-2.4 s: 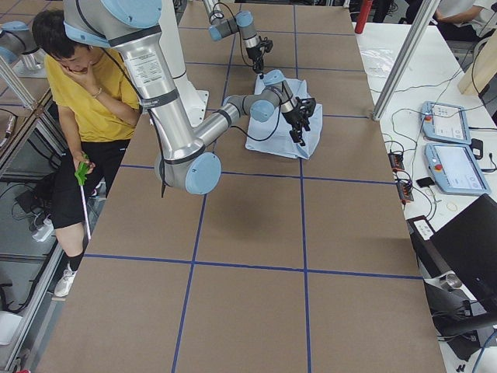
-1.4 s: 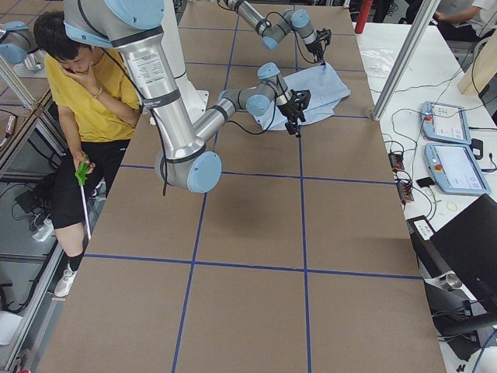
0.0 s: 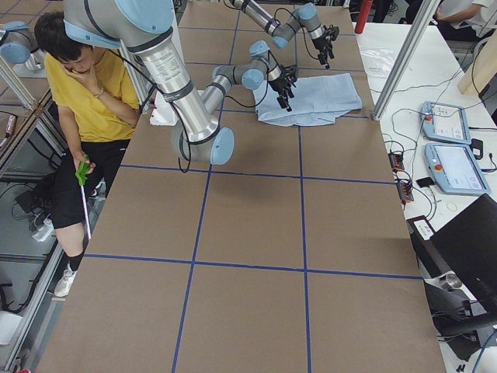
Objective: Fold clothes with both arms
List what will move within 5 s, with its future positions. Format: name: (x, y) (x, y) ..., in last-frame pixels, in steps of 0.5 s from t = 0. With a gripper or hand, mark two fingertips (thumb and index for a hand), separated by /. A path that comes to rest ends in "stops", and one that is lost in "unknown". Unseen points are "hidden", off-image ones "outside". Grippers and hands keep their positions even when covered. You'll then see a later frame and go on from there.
robot's left gripper: (332, 60)/(328, 69) (330, 58)/(325, 68) (329, 58)/(325, 68) (328, 58)/(324, 68) (328, 59)/(324, 68) (328, 59)/(324, 68) (328, 59)/(324, 69) (326, 62)/(322, 70) (326, 62)/(322, 71) (316, 61)/(312, 68) (283, 68)/(281, 74)
robot's right gripper: (293, 99)/(291, 111) (275, 102)/(280, 110) (267, 109)/(273, 114) (267, 113)/(271, 116) (267, 114)/(269, 116) (268, 116)/(269, 116) (273, 115)/(273, 115) (273, 128)/(273, 128) (271, 127)/(272, 131) (280, 107)/(279, 119) (291, 101)/(288, 115)

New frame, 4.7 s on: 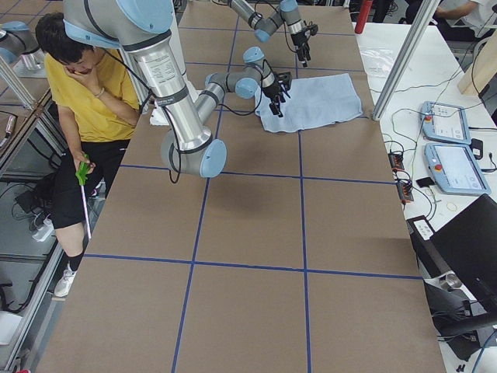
green-handled reacher tool: (85, 206) (85, 206) (85, 206) (85, 206) (85, 206) (83, 209) (82, 213) (80, 216) (81, 215) (83, 212) (83, 211)
hand on the right: (95, 64)/(64, 68) (90, 67)/(64, 68) (84, 70)/(64, 67) (83, 96)/(70, 96) (87, 150)/(83, 158) (87, 162)/(86, 173) stops
robot's left gripper: (307, 62)/(304, 68) (275, 72)/(274, 79) (263, 82)/(262, 89) (259, 85)/(259, 92) (259, 88)/(259, 89) stops
robot's right gripper: (284, 103)/(282, 117) (292, 101)/(288, 115) (292, 102)/(289, 116) (292, 103)/(289, 117) (292, 103)/(289, 117) (288, 100)/(282, 114) (272, 98)/(262, 109) (264, 101)/(254, 110) (263, 103)/(255, 110) stops

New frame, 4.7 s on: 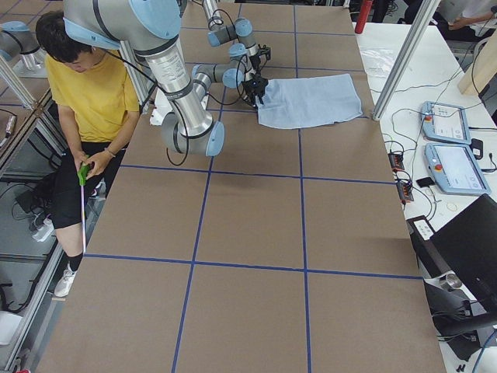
light blue shirt: (309, 102) (310, 102) (308, 102) (303, 103) (284, 104) (273, 103) (278, 105) (283, 103) (288, 100) stops
green-handled reacher tool: (83, 211) (83, 211) (83, 211) (84, 208) (84, 208) (82, 212) (86, 208) (87, 206) (86, 208) (65, 233) (82, 212)
hand on the right: (85, 162)/(86, 176) (84, 162)/(86, 176) (83, 162)/(85, 176) (83, 162)/(85, 176) (83, 161)/(85, 175) (70, 115)/(63, 120) (71, 84)/(66, 82) (72, 78)/(67, 74) (72, 82)/(68, 80) (71, 125)/(68, 134) (81, 155)/(77, 163)
robot's left gripper: (260, 86)/(260, 86) (260, 86)/(260, 86) (260, 85)/(260, 86) (256, 81)/(256, 81) (236, 73)/(236, 74) (227, 68)/(227, 68) (244, 69)/(244, 69) (268, 66)/(268, 66) (286, 66)/(286, 67) (296, 70)/(296, 71) (300, 67)/(299, 72)
robot's right gripper: (262, 104)/(257, 109) (261, 106)/(258, 109) (262, 106)/(262, 106) (261, 106)/(261, 106) (242, 94)/(242, 94) (237, 84)/(237, 85) (255, 83)/(255, 83) (285, 81)/(285, 81) (306, 81)/(306, 81) (310, 86)/(310, 86) (312, 75)/(309, 81)

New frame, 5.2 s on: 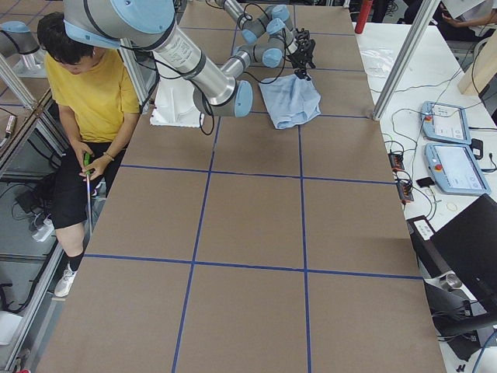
light blue shirt: (290, 100) (290, 100) (293, 98) (301, 92) (303, 90) (303, 90) (304, 89) (304, 89) (303, 90) (293, 99) (284, 107)
green-handled reacher tool: (89, 202) (47, 206) (17, 215) (19, 235) (19, 237) (20, 237) (29, 236) (42, 236) (55, 234) (69, 222) (84, 211)
hand on the left: (92, 154)/(85, 166) (72, 154)/(63, 166) (58, 155)/(48, 168) (59, 158)/(50, 172) (58, 162)/(49, 173) (56, 165)/(48, 174) (60, 165)/(52, 173) (65, 163)/(59, 172) (71, 162)/(67, 170) (79, 162)/(74, 172) (86, 163)/(81, 173)
robot's left gripper: (299, 64)/(298, 73) (298, 67)/(297, 77) (303, 76)/(303, 83) (317, 67)/(317, 67) (321, 59)/(320, 63) (320, 50)/(317, 59) stops
robot's right gripper: (314, 70)/(310, 80) (318, 74)/(315, 89) (320, 79)/(318, 93) (320, 79)/(318, 94) (317, 84)/(313, 98) (300, 102)/(291, 113) (293, 106)/(285, 115) (294, 107)/(289, 112) (290, 109)/(290, 110) (270, 118)/(270, 119) (257, 118)/(256, 121)

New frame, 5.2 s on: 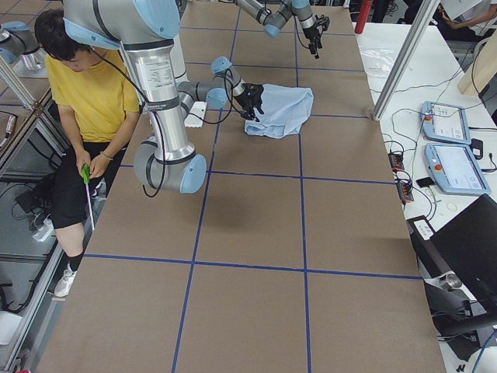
robot's left gripper: (320, 49)/(317, 59) (318, 48)/(315, 57) (317, 48)/(314, 57) (316, 48)/(313, 57) (316, 48)/(313, 57) (316, 48)/(313, 57) (315, 48)/(313, 57) (306, 37)/(301, 46) (304, 6)/(296, 17) outside outside
robot's right gripper: (263, 115)/(259, 121) (288, 100)/(283, 114) (299, 106)/(298, 117) (300, 116)/(300, 127) (301, 121)/(303, 131) (314, 131)/(319, 139) (323, 126)/(328, 137) (325, 132)/(330, 147) (318, 152)/(327, 169) (297, 201)/(309, 222) (249, 247)/(253, 274)

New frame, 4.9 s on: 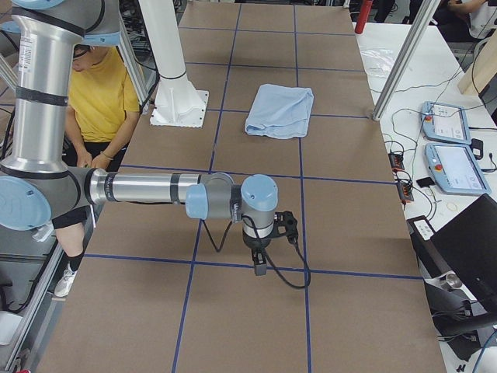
robot's right gripper: (253, 244)/(258, 270) (245, 245)/(247, 272) (250, 239)/(252, 266) (249, 242)/(250, 269) stops

